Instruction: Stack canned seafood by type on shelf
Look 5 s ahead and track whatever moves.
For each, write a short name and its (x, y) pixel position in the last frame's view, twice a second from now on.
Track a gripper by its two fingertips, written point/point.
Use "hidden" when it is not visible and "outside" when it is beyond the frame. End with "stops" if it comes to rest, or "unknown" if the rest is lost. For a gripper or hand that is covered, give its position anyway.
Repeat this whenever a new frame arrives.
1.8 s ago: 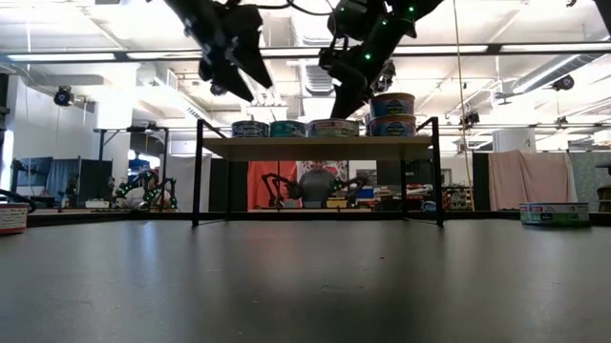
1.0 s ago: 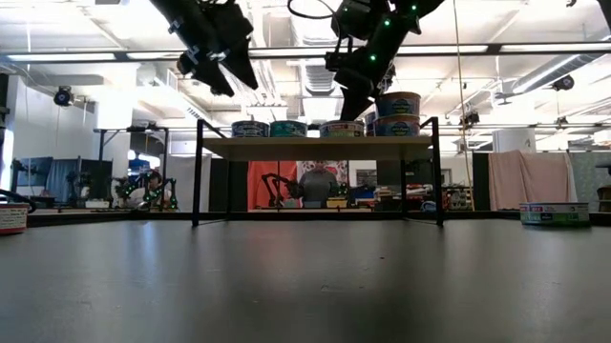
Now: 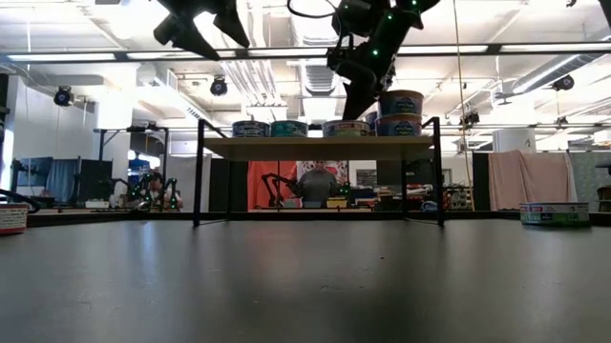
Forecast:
green Bumble Bee tuna can: (555, 214) (555, 214) (555, 214) (555, 214) (555, 214) (555, 214) (555, 214) (555, 214) (557, 214) (539, 217) (482, 226)
left gripper: (219, 59)/(248, 47) (219, 51)/(247, 37) (218, 43)/(246, 28) (218, 43)/(246, 26) (219, 42)/(248, 24) (220, 42)/(249, 25) (225, 35)/(244, 24) (234, 26)/(234, 22) outside outside (283, 8)/(284, 4)
right gripper: (342, 123)/(346, 124) (335, 87)/(339, 88) (337, 48)/(341, 49) (430, 15)/(434, 15) (572, 118)/(577, 118) (584, 151)/(590, 151) (560, 165)/(566, 166) (528, 183)/(533, 184) (500, 191)/(506, 193) (505, 201)/(511, 202) (465, 205)/(474, 205)

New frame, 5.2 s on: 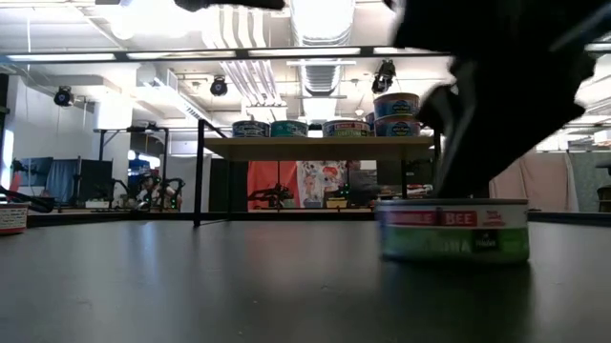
green Bumble Bee tuna can: (453, 231) (462, 235) (472, 239) (472, 239) (472, 239) (488, 241) (539, 242) (495, 154) (451, 66) (374, 38) (320, 58)
left gripper: (283, 8)/(284, 4) (261, 22)/(267, 18) (240, 36)/(250, 31) (287, 101)/(304, 95) (329, 181)/(361, 176) (420, 224)/(432, 248) (544, 248)/(592, 281) (493, 160)/(541, 175) (441, 72)/(489, 69) (360, 42)/(395, 33) (311, 65)/(335, 57)
right gripper: (434, 204)/(446, 204) (450, 149)/(458, 149) (465, 93)/(471, 94) (561, 161)/(571, 163) (557, 190)/(568, 192) (537, 219)/(552, 223) (563, 214)/(578, 219) (533, 152)/(545, 156) (503, 91)/(512, 92) (482, 26)/(489, 28) outside

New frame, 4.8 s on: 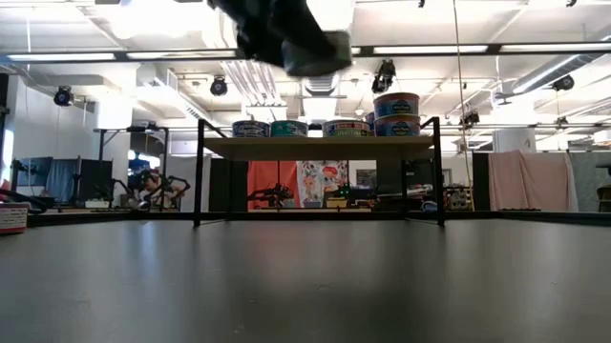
green Bumble Bee tuna can: (317, 54) (324, 65) (336, 88) (346, 106) (346, 109) (344, 111) stops
left gripper: (310, 59)/(334, 50) (313, 74)/(337, 67) (325, 96)/(349, 90) (335, 113)/(358, 108) (333, 116)/(357, 113) (328, 119)/(357, 116) (323, 117)/(357, 112) (323, 122)/(363, 116) (321, 124)/(364, 118) (320, 124)/(361, 118) (321, 119)/(359, 115)
right gripper: outside outside outside (336, 101)/(341, 103) (340, 106)/(345, 107) (341, 108)/(346, 109) (341, 106)/(346, 107) (342, 107)/(347, 108) stops

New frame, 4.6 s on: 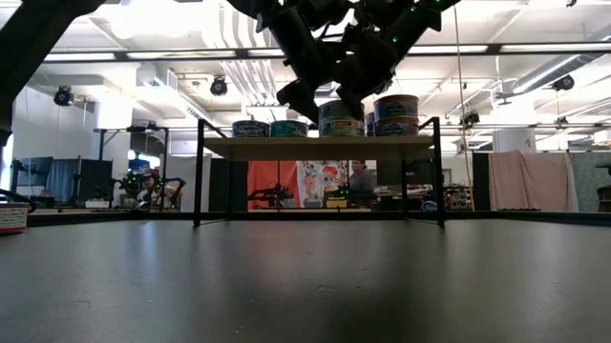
green Bumble Bee tuna can: (342, 129) (337, 128) (332, 127) (327, 127) stops
green Bumble Bee tuna can: (342, 111) (340, 108) (339, 105) (337, 102) (323, 87) (310, 77) (308, 93) (316, 101) (319, 104) (318, 107) (325, 110)
left gripper: (320, 124)/(361, 118) (321, 118)/(359, 114) (322, 112)/(357, 110) (323, 107)/(355, 106) (308, 93)/(338, 85) (295, 87)/(322, 71) (297, 106)/(323, 91) (301, 117)/(330, 103) (301, 120)/(331, 108) (298, 121)/(328, 112) (305, 124)/(337, 112)
right gripper: (343, 108)/(347, 109) (346, 110)/(350, 111) (348, 112)/(353, 113) (351, 114)/(355, 115) (348, 103)/(351, 104) (340, 90)/(343, 91) (325, 66)/(329, 68) (317, 81)/(322, 83) (315, 101)/(320, 101) (315, 104)/(320, 105) (322, 105)/(327, 106)

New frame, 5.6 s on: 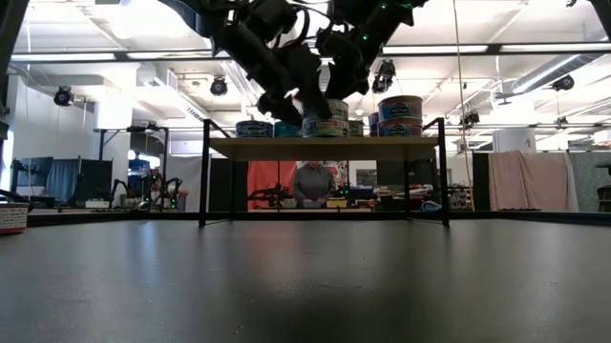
green Bumble Bee tuna can: (326, 129) (334, 129) (342, 130) (352, 131) (357, 131) (357, 131) (352, 131) stops
green Bumble Bee tuna can: (326, 111) (334, 112) (342, 113) (352, 114) (357, 114) (357, 114) (351, 114) stops
left gripper: (304, 125)/(329, 118) (297, 123)/(318, 115) (284, 100)/(303, 88) (268, 61)/(287, 44) (257, 39)/(276, 18) (256, 43)/(275, 20) (254, 41)/(268, 13) (262, 63)/(281, 35) (224, 67)/(238, 50) (173, 65)/(180, 60) (61, 97)/(63, 97)
right gripper: (322, 105)/(327, 106) (329, 106)/(334, 107) (338, 105)/(343, 106) (348, 102)/(352, 103) (364, 101)/(368, 101) (388, 103)/(394, 103) (392, 98)/(397, 98) (395, 93)/(400, 93) outside outside outside

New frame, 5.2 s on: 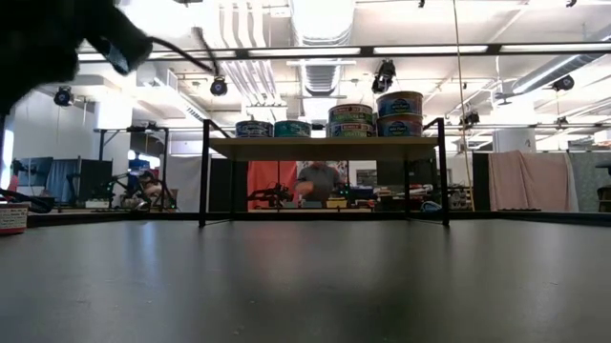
blue and yellow tuna can: hidden hidden hidden hidden hidden (143, 245) (220, 248) (239, 245) (271, 241) (303, 235) (325, 232)
left gripper: (0, 119)/(0, 119) outside outside outside outside (119, 101)/(126, 101) (36, 160)/(39, 160) (72, 212)/(81, 209) (152, 242)/(176, 230) (195, 215)/(224, 195) (241, 124)/(263, 106)

